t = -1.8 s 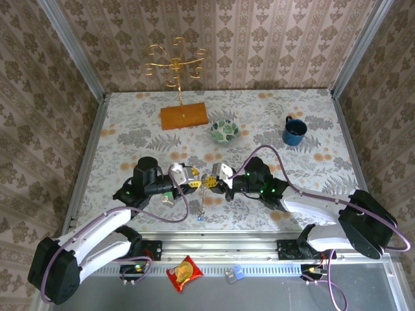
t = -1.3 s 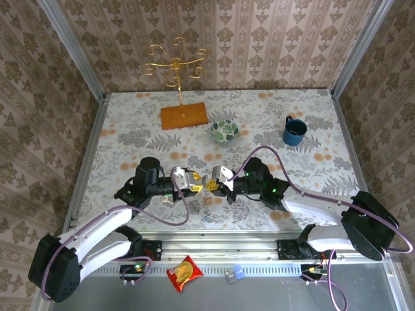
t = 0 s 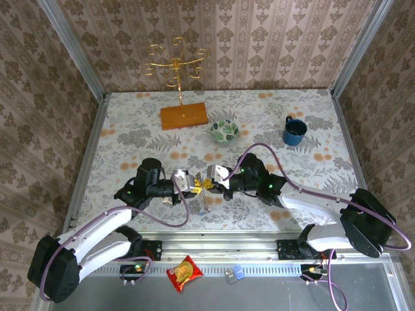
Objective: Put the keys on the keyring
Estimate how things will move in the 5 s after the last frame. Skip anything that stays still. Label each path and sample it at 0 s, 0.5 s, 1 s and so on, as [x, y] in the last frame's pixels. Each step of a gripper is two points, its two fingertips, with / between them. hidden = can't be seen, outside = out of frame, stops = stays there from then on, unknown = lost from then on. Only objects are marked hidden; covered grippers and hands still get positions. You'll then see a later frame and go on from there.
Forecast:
large metal keyring: [203, 192] [204, 192] [204, 193] [204, 193] [203, 197] stops

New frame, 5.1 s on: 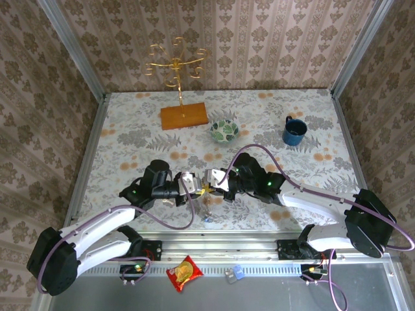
large metal keyring: [204, 200] [206, 198] [199, 190] [164, 174] [138, 164] [131, 165] [133, 164] [149, 166] [175, 173] [190, 184] [195, 186]
key with blue tag: [207, 219] [213, 217] [206, 210] [175, 185] [152, 168] [143, 170] [147, 168] [163, 171] [188, 188] [198, 202] [201, 206]
key with green tag: [168, 196] [168, 196] [168, 196] [168, 196] [168, 196] hidden hidden hidden [227, 203] [224, 197] [225, 196]
robot's left gripper: [204, 187]/[204, 190] [205, 187]/[205, 188] [196, 181]/[196, 181] [157, 159]/[157, 159] [119, 158]/[120, 158] [114, 158]/[115, 158] [117, 158]/[118, 158] [137, 156]/[137, 156] [169, 163]/[169, 163] [188, 173]/[188, 173] [195, 180]/[195, 181]
robot's right gripper: [207, 188]/[207, 188] [207, 187]/[207, 187] [218, 176]/[222, 167] [198, 198]/[202, 190] [169, 197]/[174, 190] [160, 196]/[164, 190] [169, 196]/[170, 195] [203, 195]/[203, 195] [224, 194]/[224, 194] [224, 188]/[224, 188] [222, 189]/[225, 187]

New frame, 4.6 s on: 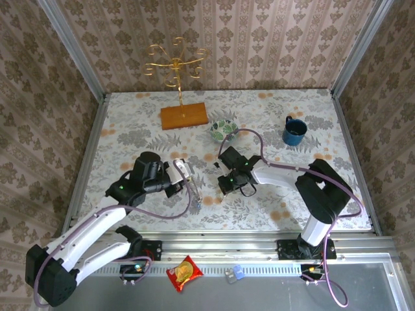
key with blue tag: [199, 204] [201, 207] [203, 209] stops
robot's left gripper: [190, 175]/[190, 175] [196, 181]/[196, 181] stops
robot's right gripper: [223, 187]/[223, 187] [223, 190]/[227, 188] [226, 191]/[232, 189] [228, 187]/[235, 184] [231, 191]/[239, 189] [232, 188]/[238, 187] [236, 188]/[237, 188] [234, 188]/[237, 188] [236, 190]/[239, 190] stops

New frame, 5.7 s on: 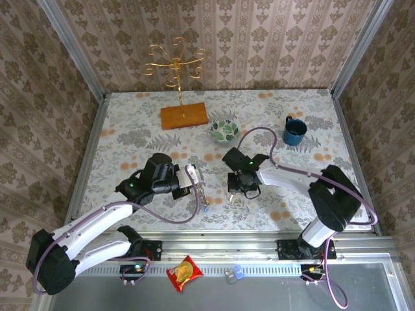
large metal keyring: [200, 186] [203, 183] [205, 182] [205, 182] [204, 182] [203, 182] [205, 185] [202, 187] [205, 190] [209, 188] [210, 190]
key with blue tag: [206, 208] [209, 205] [211, 206] [212, 207] [207, 207] [205, 207] [208, 208] [202, 210] [211, 206] [219, 205] [218, 206]
key with green tag: [231, 196] [230, 187] [214, 183] [209, 183] [207, 184] [206, 182] [207, 177] [206, 174] [204, 183] [207, 184] [208, 185]
robot's right gripper: [236, 188]/[236, 188] [221, 176]/[221, 176] [210, 177]/[210, 177] [208, 177]/[208, 176] [206, 176]/[206, 176] [207, 173]/[207, 173] [208, 175]/[208, 174] [210, 175]/[210, 175] [214, 178]/[214, 178] [211, 176]/[212, 175] [210, 176]/[211, 176]

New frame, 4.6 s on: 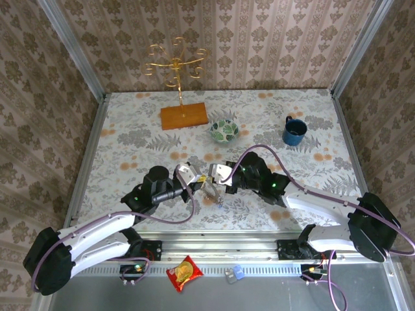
large metal keyring: [210, 189] [209, 190] [208, 192] [206, 194] [206, 195] [202, 196] [200, 196] stops
key with blue tag: [220, 205] [217, 207] [214, 208] [213, 209] [212, 209] [209, 213] stops
key with green tag: [207, 184] [208, 185] [207, 185] [206, 186] [206, 186] [207, 192] stops
robot's left gripper: [205, 177]/[205, 177] [205, 177]/[206, 178] [205, 176]/[205, 177] [205, 176]/[206, 177] [206, 176]/[206, 177] [207, 177]/[207, 177] [194, 170]/[203, 182] [202, 177]/[211, 187] [216, 178]/[219, 190] [220, 183]/[221, 192] [218, 185]/[219, 191]
robot's right gripper: [211, 176]/[211, 176] [210, 176]/[210, 176] [209, 178]/[209, 177] [211, 184]/[212, 178] [215, 181]/[217, 173] [207, 180]/[207, 179] [210, 175]/[212, 170] [228, 177]/[233, 175] [262, 161]/[268, 162] [267, 162]/[274, 163] [266, 162]/[273, 164]

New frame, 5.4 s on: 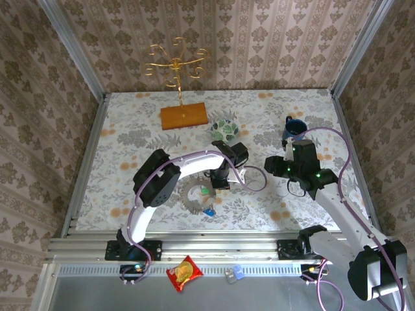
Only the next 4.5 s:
large metal keyring: [198, 196] [201, 191] [205, 185] [205, 182] [202, 183] [202, 181] [199, 180] [197, 178] stops
key with blue tag: [209, 211] [207, 206] [209, 199] [214, 196] [210, 199] [209, 195] hidden hidden hidden hidden
key with green tag: [205, 192] [205, 191] [206, 190] [207, 187] [203, 185] [203, 184] hidden hidden hidden hidden
robot's left gripper: [218, 185]/[218, 186] [217, 173]/[217, 174] [209, 166]/[209, 167] [204, 167]/[204, 168] [201, 166]/[201, 167] [191, 163]/[198, 167] [185, 167]/[192, 166] [188, 171]/[192, 165] stops
robot's right gripper: [266, 162]/[273, 164] [265, 163]/[271, 164] [234, 167]/[239, 164] [207, 186]/[212, 179] [204, 183]/[204, 183] [205, 181]/[206, 180] [205, 179]/[205, 179] [200, 180]/[200, 179] stops

